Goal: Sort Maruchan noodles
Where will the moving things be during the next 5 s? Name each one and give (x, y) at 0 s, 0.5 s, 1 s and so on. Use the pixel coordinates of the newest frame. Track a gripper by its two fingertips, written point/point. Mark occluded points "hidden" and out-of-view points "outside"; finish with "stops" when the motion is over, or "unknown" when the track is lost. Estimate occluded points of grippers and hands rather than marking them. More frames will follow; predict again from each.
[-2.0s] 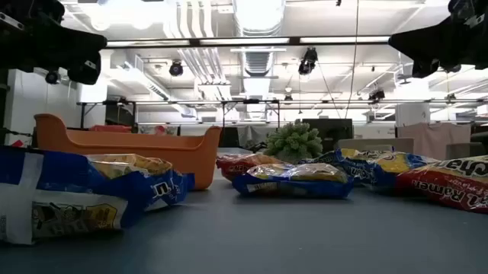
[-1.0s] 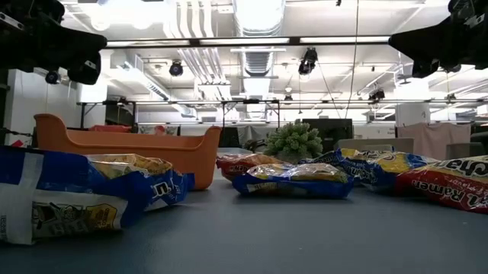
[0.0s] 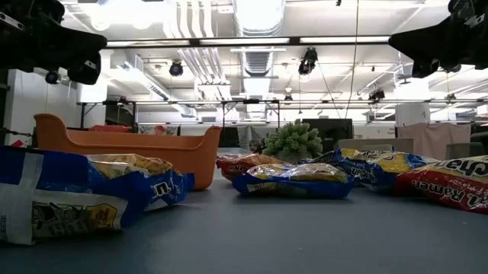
robot's left gripper: (105, 43)/(105, 43) (105, 43)/(105, 43) (105, 43)/(105, 43) (105, 43)/(105, 43) (105, 43)/(105, 43) (105, 43)/(105, 43) (105, 34)/(105, 34) outside outside outside outside
robot's right gripper: (387, 52)/(386, 53) (387, 52)/(386, 53) (387, 52)/(386, 53) (387, 52)/(386, 53) (387, 52)/(386, 53) (387, 52)/(386, 53) (388, 49)/(386, 51) (380, 35)/(379, 37) (381, 11)/(380, 14) outside outside

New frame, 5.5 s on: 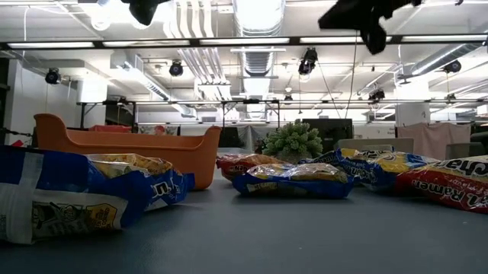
blue soy sauce ramen packet: (330, 167) (330, 167) (330, 167) (330, 167) (330, 167) (330, 167) (330, 167) (330, 167) (330, 167) (330, 167) (320, 166)
robot's left gripper: outside (193, 19)/(193, 19) (189, 45)/(189, 45) (186, 58)/(186, 58) (185, 59)/(185, 59) (185, 59)/(185, 59) (185, 59)/(185, 59) (184, 61)/(184, 61) stops
robot's right gripper: (314, 31)/(315, 34) (291, 82)/(292, 83) (289, 121)/(290, 123) (296, 131)/(298, 133) (277, 114)/(278, 116) (323, 103)/(325, 104) (322, 127)/(324, 127) (330, 137)/(333, 136) (323, 136)/(342, 134) (325, 152)/(342, 148) (333, 169)/(338, 166)

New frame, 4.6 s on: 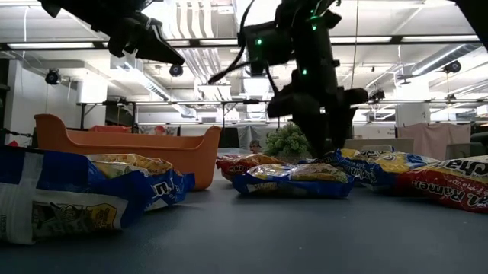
blue soy sauce ramen packet: (330, 167) (318, 166) (306, 164) (307, 164) (307, 164) (307, 164) (307, 165) (309, 166) (313, 166) stops
red ramen packet: (250, 167) (246, 168) (241, 168) (241, 168) (241, 168) (241, 168) (241, 168) (239, 168) stops
robot's left gripper: (183, 63)/(183, 63) (183, 63)/(183, 63) (183, 62)/(183, 62) (188, 53)/(188, 53) (208, 53)/(208, 53) (261, 77)/(261, 77) (298, 137)/(298, 137) (283, 168)/(283, 168) (277, 174)/(277, 174) stops
robot's right gripper: (326, 159)/(341, 153) (334, 168)/(335, 167) (297, 159)/(297, 159) (292, 128)/(303, 130) (338, 105)/(350, 113) (367, 119)/(381, 130) (369, 130)/(383, 139) (347, 130)/(363, 142) (329, 137)/(353, 156) (311, 155)/(334, 174) (303, 155)/(316, 168)

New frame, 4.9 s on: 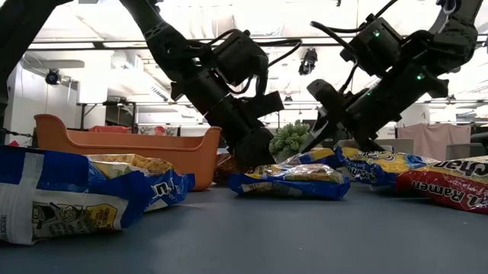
blue soy sauce ramen packet: (313, 164) (311, 161) (302, 125) (262, 100) (224, 82) (198, 95) (188, 112) (187, 126) (183, 127) (185, 130) (188, 135)
robot's left gripper: (276, 176)/(276, 176) (273, 171)/(273, 171) (257, 87)/(257, 87) (217, 39)/(217, 39) (170, 39)/(170, 39) (147, 49)/(147, 49) (149, 102)/(149, 102) (152, 131)/(152, 131) (146, 133)/(146, 133) (152, 148)/(152, 148) (158, 169)/(158, 169)
robot's right gripper: (302, 154)/(317, 169) (306, 155)/(311, 160) (302, 109)/(304, 112) (278, 61)/(280, 64) (227, 69)/(231, 71) (197, 76)/(201, 77) (197, 88)/(201, 89) (176, 95)/(192, 98) (188, 64)/(204, 68) (213, 36)/(213, 36) (229, 60)/(229, 60)

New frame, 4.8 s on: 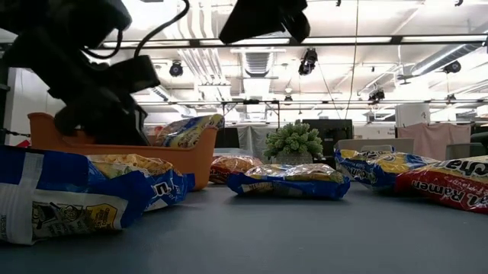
robot's left gripper: (158, 166)/(158, 166) (163, 149)/(163, 149) (187, 69)/(187, 69) (198, 51)/(198, 51) (206, 59)/(206, 59) (189, 106)/(189, 106) (145, 134)/(147, 134) (140, 145)/(152, 142) (133, 157)/(144, 154) (134, 165)/(145, 161) (137, 168)/(143, 166)
robot's right gripper: (224, 43)/(224, 43) (236, 70)/(236, 70) (275, 64)/(275, 64) (310, 88)/(310, 88) (311, 93)/(311, 93) (289, 66)/(289, 66) (288, 49)/(288, 49) (292, 42)/(292, 42) (293, 49)/(293, 49) stops

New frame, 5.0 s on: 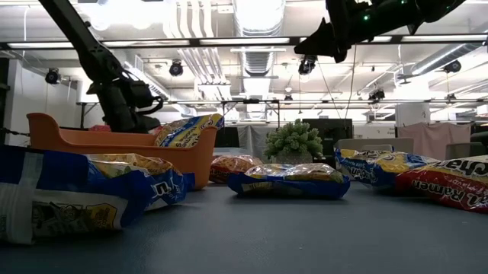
orange ramen packet: hidden hidden hidden hidden hidden hidden hidden hidden hidden (208, 101) (220, 130)
robot's left gripper: (137, 168)/(143, 166) (139, 165)/(140, 165) (142, 155)/(146, 152) (141, 164)/(160, 154) (148, 172)/(167, 162) (150, 172)/(165, 165) (157, 162)/(159, 161) (163, 123)/(163, 123) (185, 74)/(185, 74) (203, 93)/(203, 93) (219, 120)/(219, 120)

